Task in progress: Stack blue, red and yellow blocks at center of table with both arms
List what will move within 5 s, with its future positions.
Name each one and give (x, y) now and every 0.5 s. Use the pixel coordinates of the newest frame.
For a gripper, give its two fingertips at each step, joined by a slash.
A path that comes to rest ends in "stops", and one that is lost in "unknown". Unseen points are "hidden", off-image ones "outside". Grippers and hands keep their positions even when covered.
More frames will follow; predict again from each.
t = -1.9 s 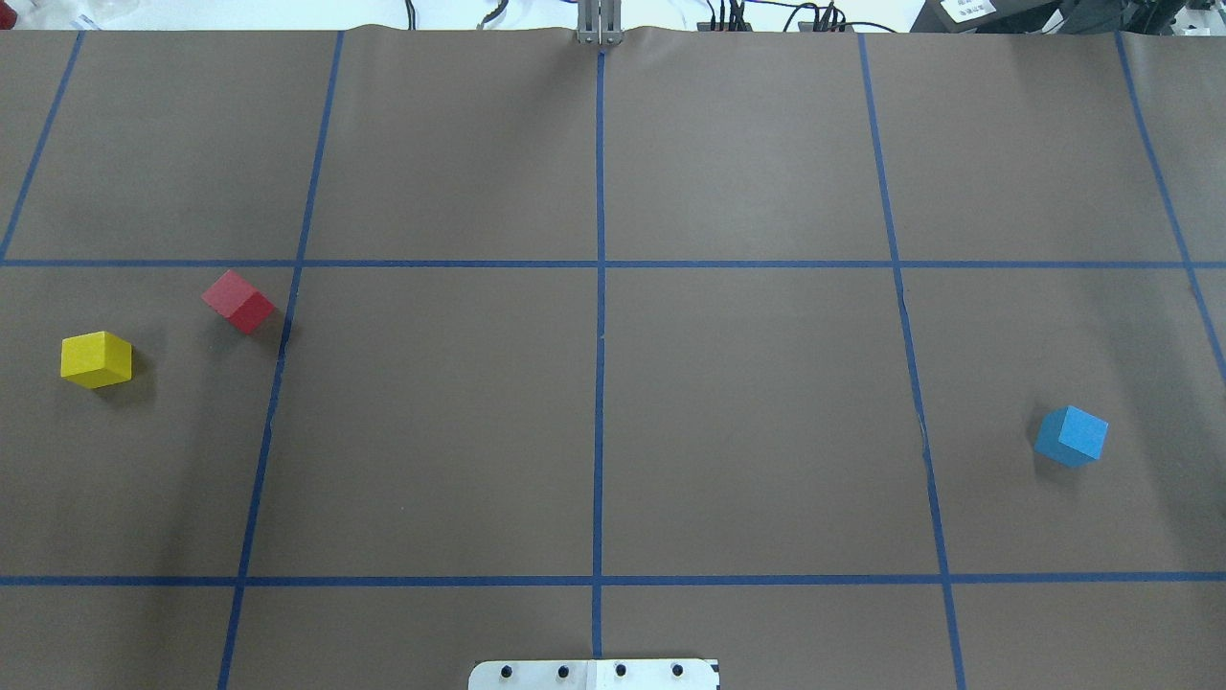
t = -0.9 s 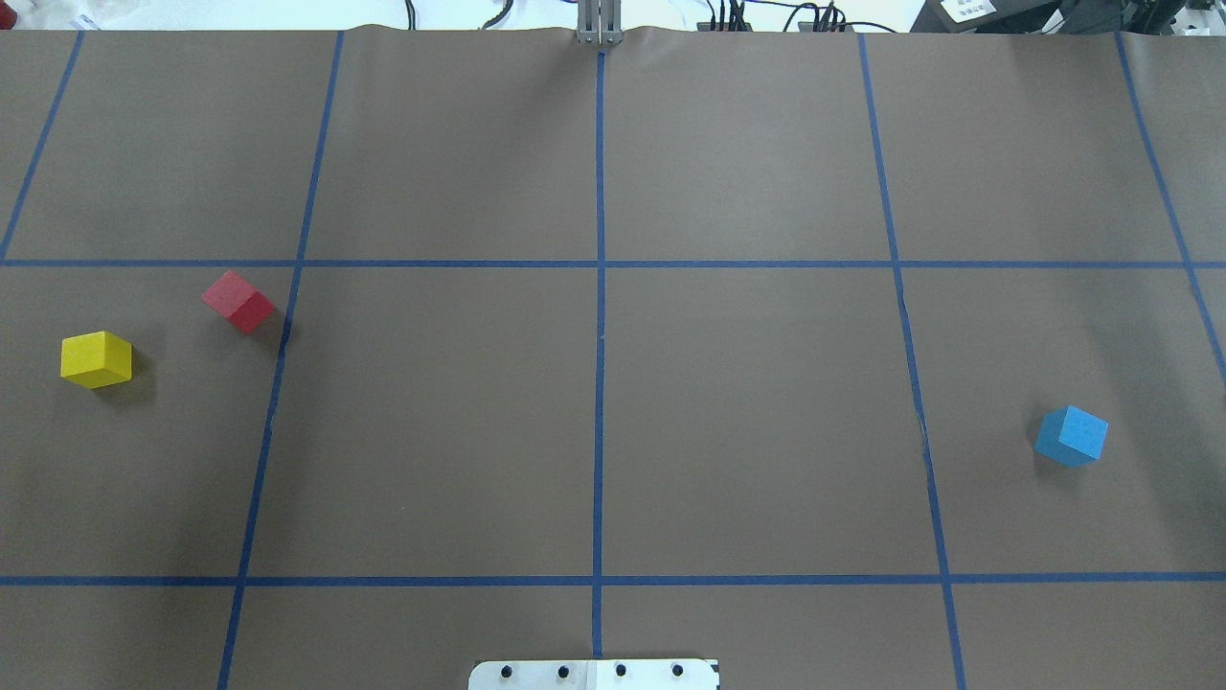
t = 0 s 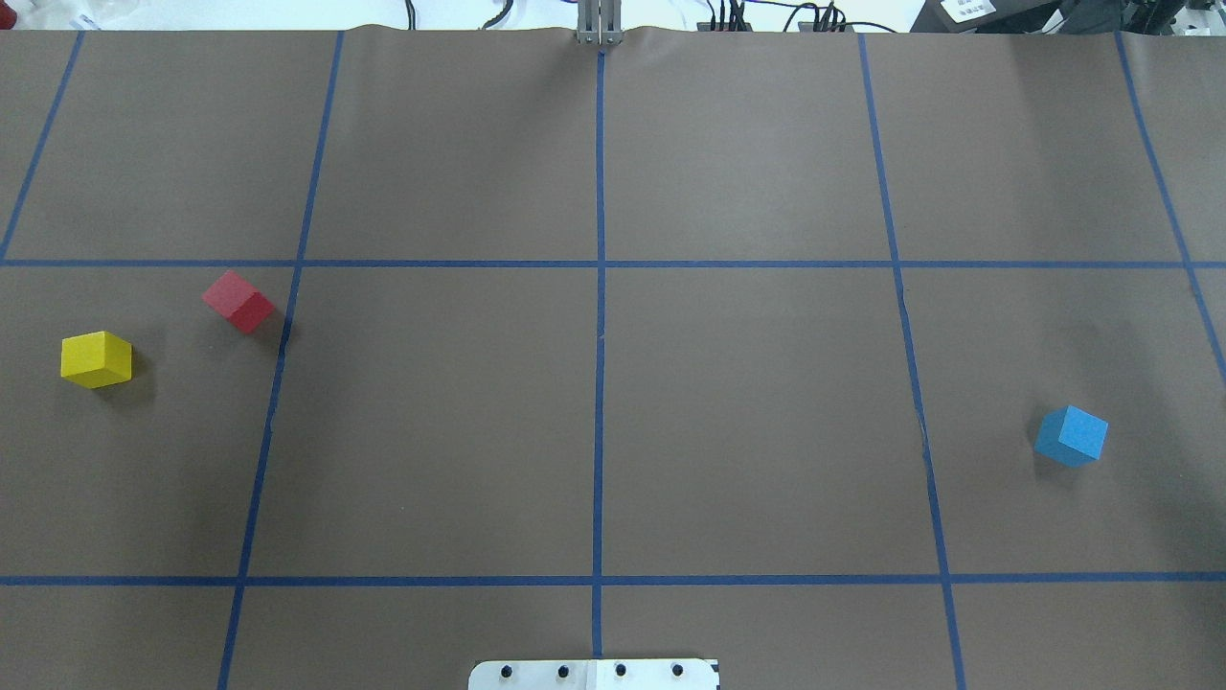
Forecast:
blue block: (1071, 435) (1071, 435) (1071, 435) (1071, 435) (1071, 435) (1059, 433) (1023, 423) (877, 375) (715, 332) hidden hidden
robot's right gripper: outside (1157, 324)/outside (1072, 390)/(1154, 420) (1043, 406)/(1115, 435) (1035, 428)/(1105, 455) (1039, 438)/(1091, 459) (997, 429)/(1037, 438) (850, 377)/(888, 377) (668, 326)/(706, 327) (594, 330)/(632, 331) (585, 336)/(623, 336)

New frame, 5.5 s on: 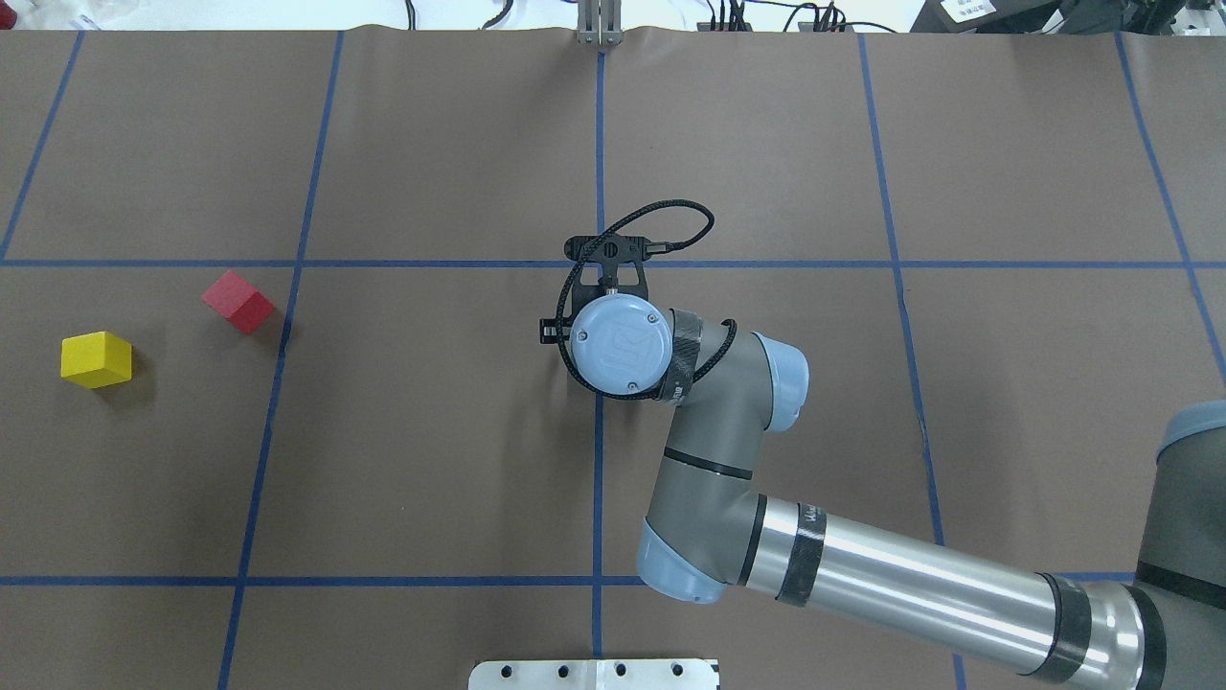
robot's left gripper: outside outside outside (23, 175)/(88, 190) (159, 262)/(224, 286) (201, 276)/(252, 318) (222, 281)/(268, 322) (208, 276)/(254, 315) (204, 267)/(249, 305) (208, 270)/(251, 305) (219, 276)/(252, 301)
robot's right gripper: (571, 329)/(631, 331) (624, 221)/(695, 229) (872, 70)/(949, 70) (1178, 97)/outside outside stops

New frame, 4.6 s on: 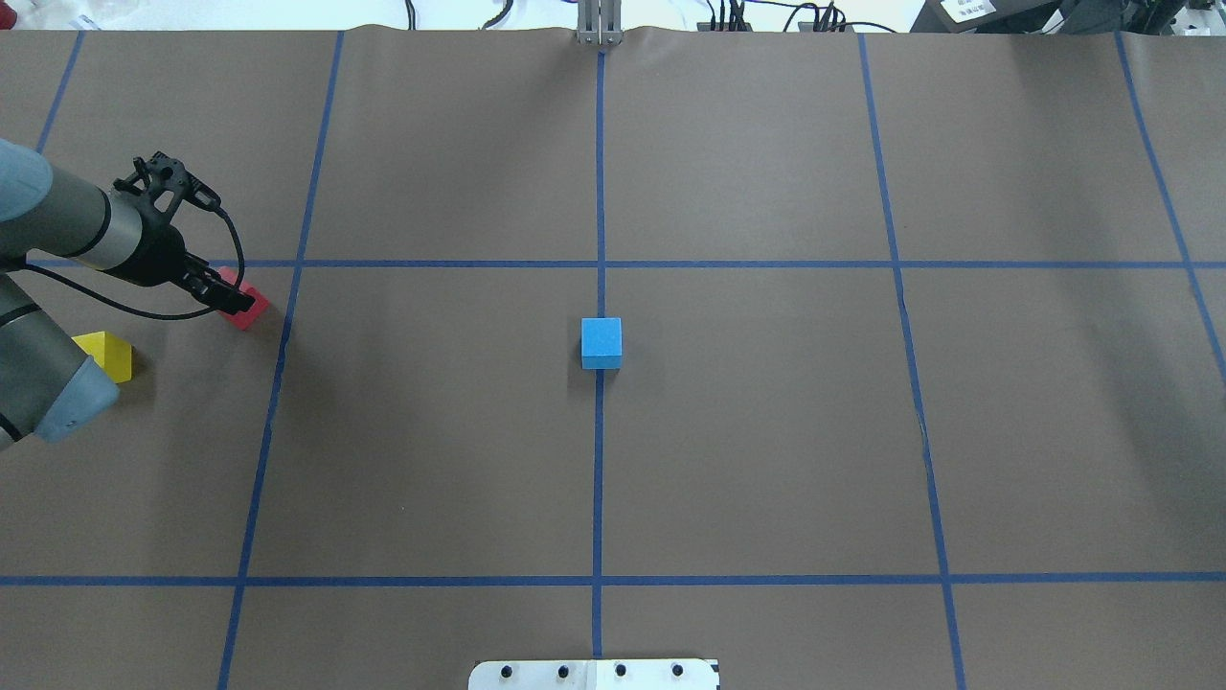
red block: (238, 299) (238, 292) (259, 265) (359, 222) (514, 261) (592, 297) (600, 312) (596, 322) stops
robot's left gripper: (209, 271)/(251, 305) (223, 277)/(252, 300) (246, 248)/(276, 264) (333, 200)/(375, 205) (492, 251)/(539, 250) (580, 290)/(624, 289) (577, 301)/(621, 301) (576, 313)/(619, 313) stops

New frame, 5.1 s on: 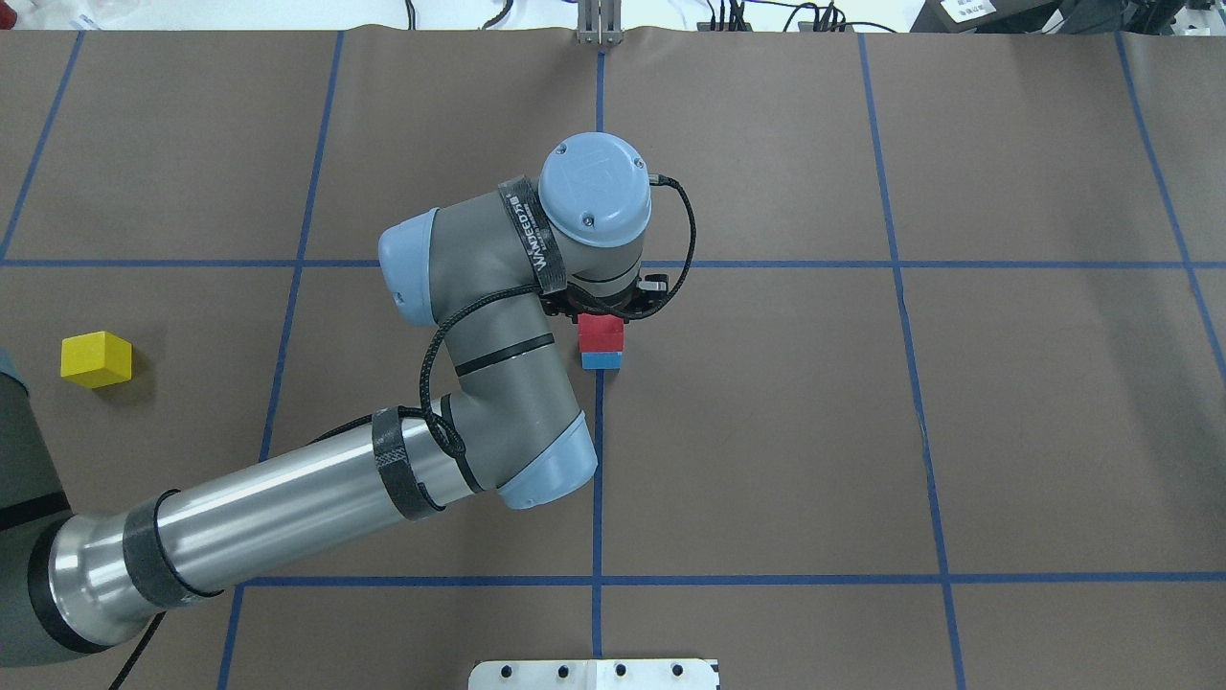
yellow block: (96, 358) (96, 358) (96, 358) (96, 358) (96, 358) (96, 358) (96, 358) (96, 358) (102, 356) (109, 352) (125, 345)
robot's left gripper: (580, 316)/(623, 317) (576, 315)/(627, 316) (540, 295)/(613, 304) (297, 251)/(368, 279) (8, 242)/(65, 288) outside/(22, 320) outside/(66, 321) (37, 359)/(112, 355) (47, 369)/(120, 367) (75, 371)/(133, 372) (98, 362)/(139, 367)

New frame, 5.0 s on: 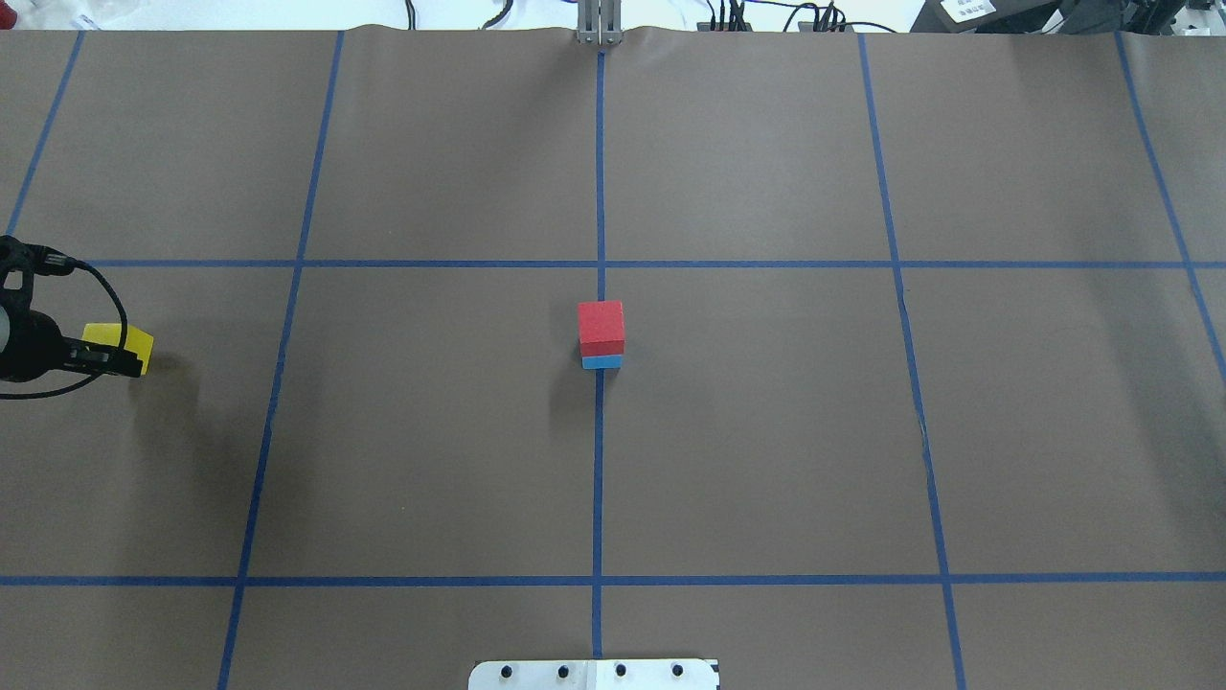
yellow block: (117, 349) (250, 286) (381, 234) (489, 266) (597, 298) stops
robot's left gripper: (97, 364)/(138, 369) (188, 279)/(232, 285) (372, 251)/(421, 258) (540, 295)/(589, 302) (576, 313)/(624, 320) (579, 314)/(625, 321) (576, 316)/(622, 322) (576, 317)/(623, 321) (576, 318)/(624, 322) (575, 318)/(635, 324) (479, 263)/(564, 277)

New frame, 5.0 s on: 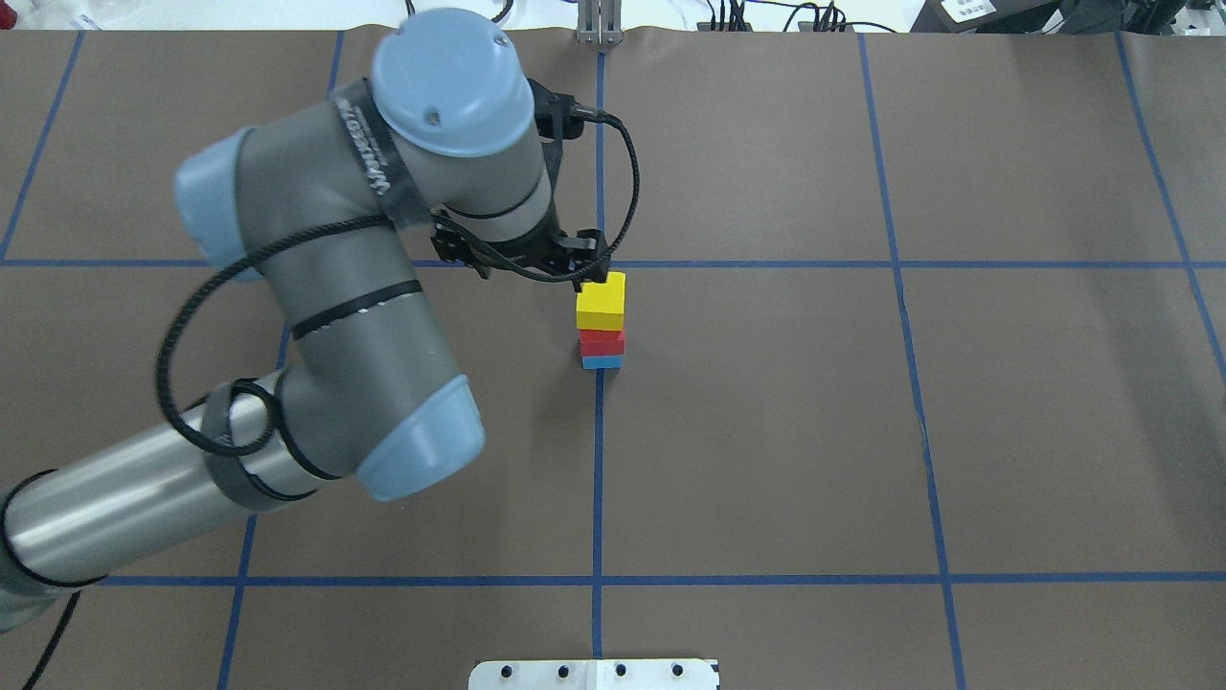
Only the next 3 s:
robot's left gripper: (492, 270)/(576, 284) (188, 150)/(270, 182) outside outside outside stops

